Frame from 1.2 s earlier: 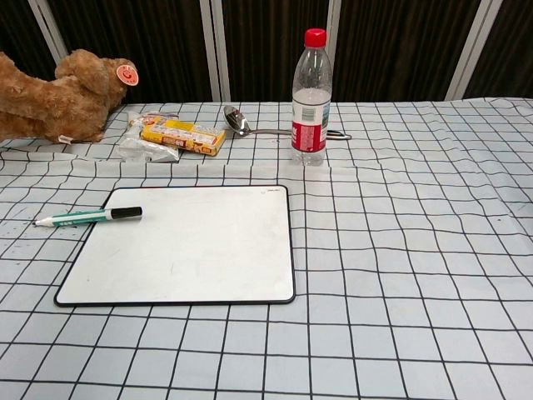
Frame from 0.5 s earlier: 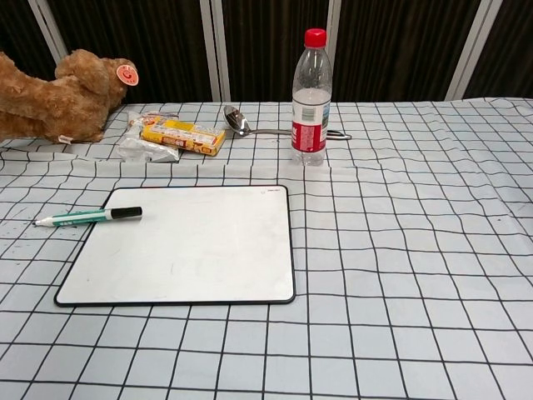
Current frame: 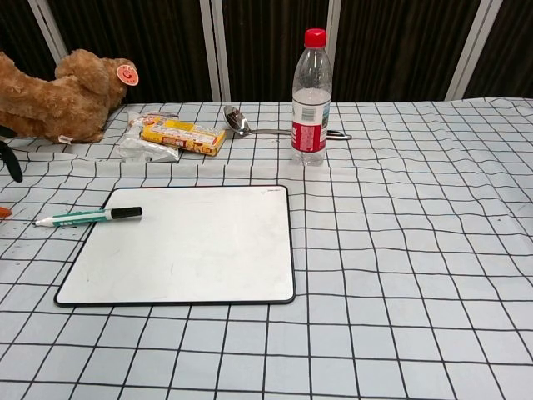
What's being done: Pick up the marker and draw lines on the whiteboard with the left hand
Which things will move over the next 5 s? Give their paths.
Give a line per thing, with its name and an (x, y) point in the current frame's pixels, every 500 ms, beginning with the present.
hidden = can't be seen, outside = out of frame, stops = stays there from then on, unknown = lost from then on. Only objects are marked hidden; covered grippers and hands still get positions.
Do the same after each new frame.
green and white marker with black cap: (89, 217) (89, 217) (90, 217) (103, 205) (147, 173) (198, 156) (238, 173) (240, 184) (215, 185) (167, 155) (162, 145)
robot's left hand: (17, 165) (79, 177) (98, 188) (108, 182) (144, 141) (206, 128) (235, 147) (240, 161) (217, 161) (142, 114) (162, 134)

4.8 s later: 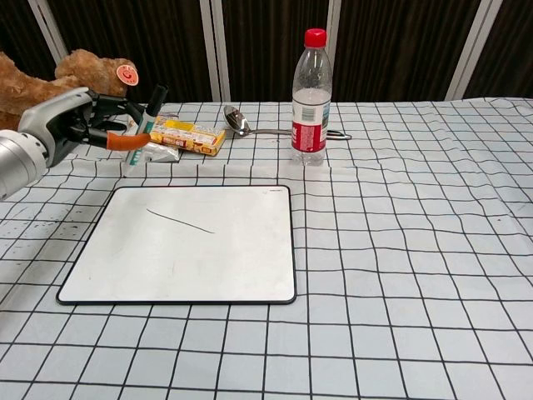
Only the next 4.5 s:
green and white marker with black cap: (144, 130) (190, 168) (204, 172) (203, 178) (192, 187) (164, 195) (141, 131) (112, 162) (94, 207) (87, 225)
robot's left hand: (141, 112) (188, 146) (201, 150) (202, 154) (194, 163) (163, 179) (137, 101) (121, 134) (93, 183) (90, 176)

